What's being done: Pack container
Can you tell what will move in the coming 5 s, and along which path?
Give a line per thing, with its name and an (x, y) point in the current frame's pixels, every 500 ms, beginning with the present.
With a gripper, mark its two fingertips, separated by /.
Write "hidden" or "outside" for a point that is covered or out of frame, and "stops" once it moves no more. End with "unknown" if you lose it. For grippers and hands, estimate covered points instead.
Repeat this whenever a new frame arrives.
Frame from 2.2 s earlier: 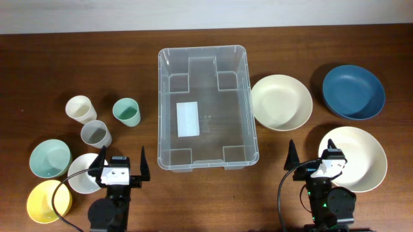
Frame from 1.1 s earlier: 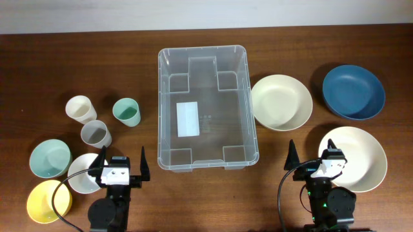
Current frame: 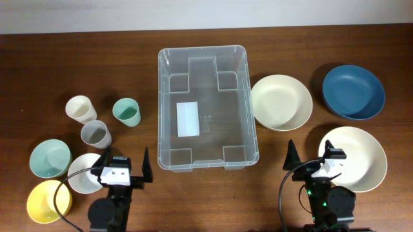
large cream bowl: (281, 102) (281, 102) (281, 102) (281, 102) (281, 102) (279, 101) (286, 79) (246, 68) (209, 75) (202, 87) (203, 103)
robot's left gripper: (111, 146)/(146, 148) (102, 118)/(141, 120) (112, 108)/(147, 108) (112, 105)/(148, 106) (112, 105)/(148, 106) (112, 105)/(148, 106) (112, 105)/(148, 106) (112, 105)/(148, 106) (94, 107)/(131, 105) (40, 114)/(79, 100) (41, 114)/(80, 100)
robot's right gripper: (291, 141)/(323, 142) (301, 115)/(335, 120) (296, 90)/(327, 98) (292, 106)/(316, 116) (292, 104)/(309, 113) (298, 112)/(299, 112) (303, 103)/(303, 103) (293, 65)/(293, 65) (230, 82)/(230, 82) (228, 82)/(233, 82) (250, 58)/(265, 58)

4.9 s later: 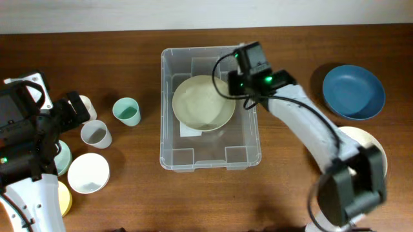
large blue bowl: (354, 92) (354, 92) (356, 96) (360, 101) (332, 29) (236, 66) (203, 99) stops
large cream bowl: (353, 159) (353, 159) (352, 164) (347, 184) (347, 184) (347, 184) (347, 184) (347, 184) (347, 184) (352, 154) (356, 125)
robot's right gripper: (235, 77)/(247, 76) (316, 86)/(336, 89) (321, 107)/(338, 108) (333, 103)/(333, 103) (279, 48)/(279, 48) (199, 100)/(199, 100) (196, 119)/(197, 112) (259, 79)/(269, 75) (339, 109)/(363, 133) (317, 145)/(335, 168) (325, 157)/(325, 157)

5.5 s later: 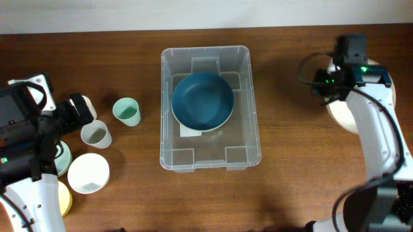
large cream bowl: (361, 96) (266, 85) (207, 85) (202, 100) stops
green cup: (127, 112) (127, 112) (127, 112) (127, 112) (127, 113) (127, 114) (128, 115) hidden hidden (236, 135) (238, 139)
robot's left gripper: (46, 115)/(84, 101) (46, 115)/(84, 101) (46, 116)/(84, 101) (46, 116)/(84, 101) (83, 100)/(117, 96) (121, 103)/(151, 103) (140, 115)/(140, 115) (168, 78)/(168, 78) (242, 133)/(242, 134) (248, 141)/(248, 141) (226, 135)/(252, 140)
robot's right gripper: (323, 86)/(323, 86) (221, 98)/(222, 98) (204, 117)/(204, 114) (216, 96)/(237, 67) (327, 76)/(364, 87) (331, 78)/(367, 92) stops

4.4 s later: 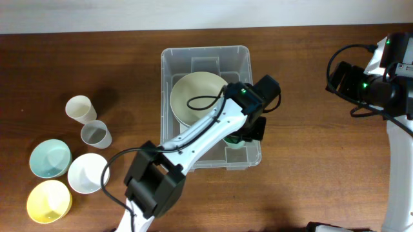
gray cup: (96, 134) (96, 134) (96, 134) (96, 134) (97, 131) (101, 129) (106, 127) (110, 126) hidden (230, 125) (238, 140)
robot's left gripper: (247, 138)/(248, 138) (232, 143)/(254, 148) (112, 87)/(148, 74) (96, 141)/(124, 126) (98, 144)/(124, 130) (90, 144)/(120, 127) (98, 132)/(126, 118) (126, 120)/(126, 120) (171, 86)/(172, 86) (239, 131)/(240, 131) (233, 138)/(256, 145)

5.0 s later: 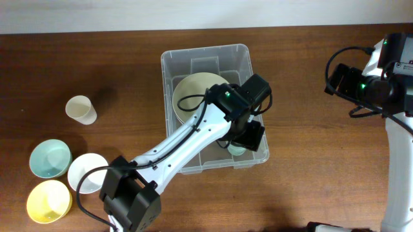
green cup: (238, 141) (238, 141) (238, 141) (233, 144) stops
cream cup: (81, 110) (81, 110) (81, 110) (81, 110) (81, 110) (81, 110) (85, 115) (125, 119) (189, 122) (229, 133) (231, 141)
robot's left gripper: (233, 138)/(256, 145) (160, 98)/(187, 97) (96, 98)/(124, 87) (94, 99)/(122, 88) (71, 96)/(102, 82) (81, 115)/(107, 105) (101, 118)/(101, 118) (115, 80)/(116, 79) (215, 106)/(216, 106) (245, 138)/(246, 138) (216, 129)/(239, 138)
robot's right gripper: (329, 81)/(364, 95) (330, 106)/(335, 108) (272, 141)/(276, 141) (259, 139)/(263, 139) (284, 109)/(311, 111) (294, 102)/(322, 105) (294, 104)/(322, 107) (294, 104)/(322, 107) (342, 109)/(369, 127) stops

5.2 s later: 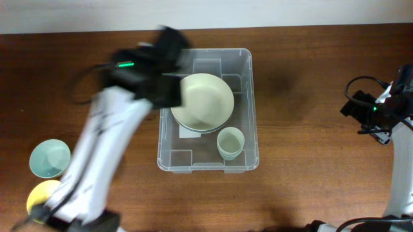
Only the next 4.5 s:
small white bowl: hidden (88, 173) (90, 171) (91, 169) (123, 133) (167, 129) (185, 143) (187, 148) stops
robot's left gripper: (149, 102)/(179, 100) (73, 139)/(103, 122) (96, 165)/(121, 150) (111, 162)/(111, 162) (133, 103)/(133, 103) (203, 130)/(203, 130) (201, 149)/(206, 150) (144, 115)/(170, 111) (44, 138)/(70, 114) (63, 162)/(84, 142)

